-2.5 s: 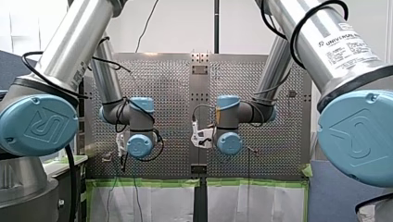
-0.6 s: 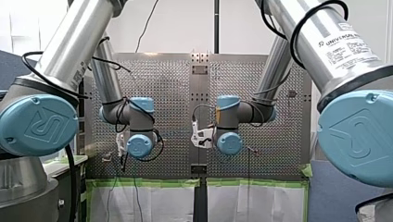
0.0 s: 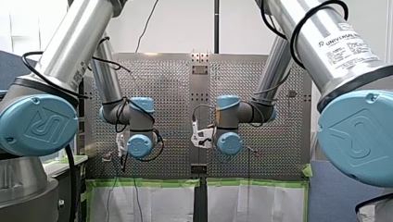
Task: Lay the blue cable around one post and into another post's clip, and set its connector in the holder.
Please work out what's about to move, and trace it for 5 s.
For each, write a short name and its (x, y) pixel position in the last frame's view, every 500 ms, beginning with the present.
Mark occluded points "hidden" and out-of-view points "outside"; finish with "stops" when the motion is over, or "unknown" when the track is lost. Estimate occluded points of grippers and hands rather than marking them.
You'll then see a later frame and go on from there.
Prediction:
blue cable: (134, 175) (134, 175) (134, 175) (134, 175) (133, 176) (133, 177) (131, 173) (131, 165) (129, 158) (127, 151) (124, 144)
robot's left gripper: (154, 135) (154, 135) (154, 135) (154, 135) (154, 135) (154, 135) (153, 133) (150, 122) (148, 108) (142, 100) (132, 90)
robot's right gripper: (213, 132) (213, 132) (213, 132) (213, 132) (208, 146) (208, 165) (206, 148) (205, 125) (204, 113) (201, 101) (197, 89)

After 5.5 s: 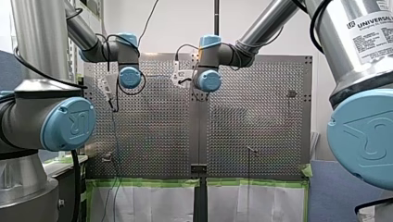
blue cable: (121, 137) (119, 129) (115, 123) (111, 118) (109, 117) (112, 120) (114, 123) (115, 126) (116, 127) (117, 128) (119, 129)
robot's left gripper: (129, 78) (125, 65) (119, 52) (111, 42) (108, 42) (107, 51) (107, 58) (109, 68) (109, 70) (111, 75) (112, 76)
robot's right gripper: (190, 79) (184, 65) (181, 55) (177, 47) (174, 47) (174, 55) (174, 62) (173, 68) (176, 72) (176, 77) (177, 85)

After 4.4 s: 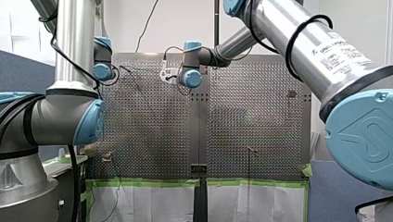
blue cable: (117, 128) (118, 129) (120, 130) (121, 130) (123, 130) (125, 129) (127, 129) (130, 129) (133, 128) (136, 127) (140, 127)
robot's left gripper: (111, 74) (112, 76) (115, 79) (114, 84) stops
robot's right gripper: (176, 76) (177, 85) (179, 88) (183, 93) (188, 103) (194, 111) (199, 117) (205, 123) (211, 129) (219, 136) (227, 140)

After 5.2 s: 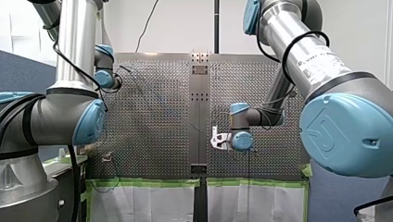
blue cable: (142, 126) (146, 126) (149, 125) (153, 126) (156, 126) (159, 126) (161, 127) stops
robot's right gripper: (230, 141) (239, 146) (248, 149) (257, 162) (267, 163) (275, 165) (280, 175) (276, 168) (278, 163) stops

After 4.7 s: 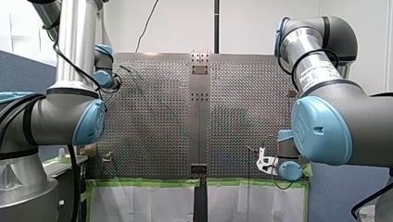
robot's left gripper: (115, 84) (116, 84) (114, 84) (117, 87) (116, 85) (114, 84) (116, 80) (112, 73) (107, 64) (107, 61) (108, 53)

